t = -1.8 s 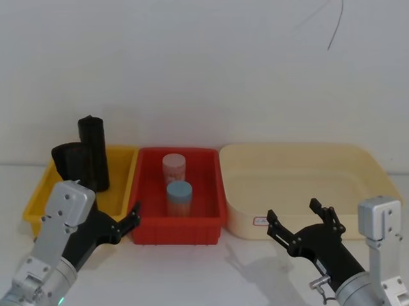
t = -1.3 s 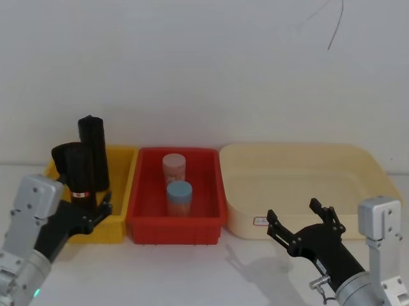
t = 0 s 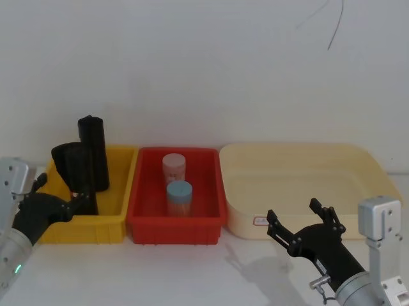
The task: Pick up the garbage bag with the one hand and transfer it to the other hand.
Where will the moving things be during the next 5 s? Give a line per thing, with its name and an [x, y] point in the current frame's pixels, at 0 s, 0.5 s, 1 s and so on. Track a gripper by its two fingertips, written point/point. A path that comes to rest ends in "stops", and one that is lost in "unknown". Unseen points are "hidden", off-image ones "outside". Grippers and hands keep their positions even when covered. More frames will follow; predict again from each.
black garbage bag roll: [78, 178] [78, 178] [78, 178] [79, 174] [93, 151] [129, 145] [173, 150] [217, 155] stops
robot's left gripper: [46, 175]/[86, 188] [54, 163]/[92, 176] [63, 157]/[96, 168] [72, 152]/[91, 158] [84, 126]/[102, 132] [123, 108]/[140, 115] [180, 112]/[195, 119] [211, 126]/[225, 132] stops
robot's right gripper: [269, 215]/[310, 203] [269, 215]/[310, 203] [269, 215]/[310, 202] [269, 215]/[310, 202] [269, 215]/[310, 202] [269, 215]/[310, 202] [269, 215]/[310, 202] [269, 215]/[310, 202] [268, 215]/[309, 202] [253, 215]/[292, 194] [225, 215]/[258, 182]

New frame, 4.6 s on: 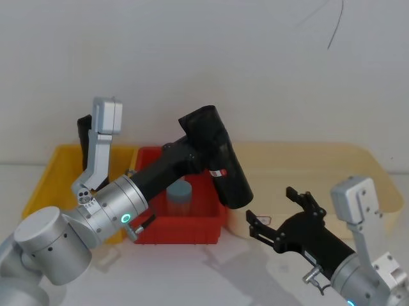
black garbage bag roll: [217, 157] [217, 157] [217, 157] [217, 157] [214, 158] [214, 157] [215, 156] [216, 155] [217, 151] [236, 142] [278, 132]
robot's left gripper: [211, 129]/[224, 133] [211, 129]/[224, 133] [211, 129]/[224, 133] [211, 129]/[224, 133] [211, 129]/[224, 133] [211, 129]/[224, 133] [211, 129]/[224, 133] [211, 129]/[224, 133] [208, 128]/[229, 134] [203, 127]/[232, 136] [203, 127]/[232, 136]
robot's right gripper: [248, 216]/[286, 192] [220, 213]/[253, 179] [208, 204]/[237, 166] [210, 199]/[238, 163] [204, 205]/[230, 168] [204, 199]/[229, 163] [207, 185]/[227, 161] [207, 178]/[222, 160] [208, 173]/[224, 156] [225, 166]/[240, 150] [271, 152]/[287, 138]

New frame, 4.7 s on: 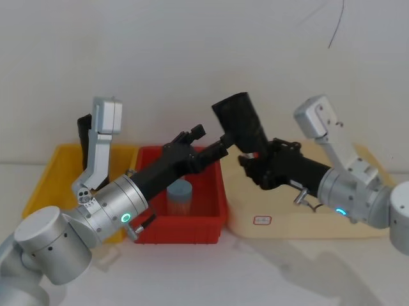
black garbage bag roll: [247, 136] [298, 129] [310, 147] [323, 166] [333, 182] stops
robot's left gripper: [203, 127]/[232, 136] [203, 127]/[232, 136] [203, 127]/[232, 136] [183, 122]/[213, 129] [134, 115]/[167, 120] [70, 115]/[107, 117] [16, 118]/[57, 118] outside/[39, 118] outside/[34, 118] stops
robot's right gripper: [240, 160]/[256, 145] [290, 150]/[306, 136] [320, 157]/[343, 134] [313, 155]/[341, 128] [272, 150]/[298, 124] [214, 161]/[236, 134] [179, 176]/[200, 148] [171, 177]/[192, 151] [167, 184]/[187, 161] [167, 192]/[187, 167] [169, 196]/[188, 169]

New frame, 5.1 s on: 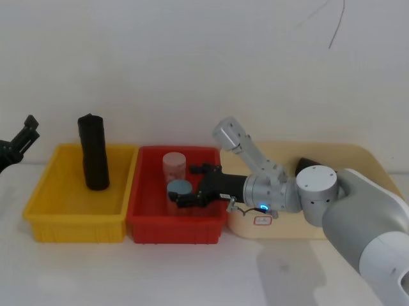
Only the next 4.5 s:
toothpick jar with blue lid: [180, 200] [180, 200] [180, 200] [180, 196] [180, 189] [180, 182] [209, 172] [245, 161] [281, 149] [324, 195]
robot's right gripper: [169, 196]/[188, 170] [171, 201]/[189, 174] [170, 202]/[189, 175] [168, 202]/[185, 177] [170, 200]/[182, 182] [171, 185]/[184, 167] [183, 138]/[200, 122] [222, 121]/[241, 106] [273, 144]/[294, 132] [297, 167]/[330, 149]

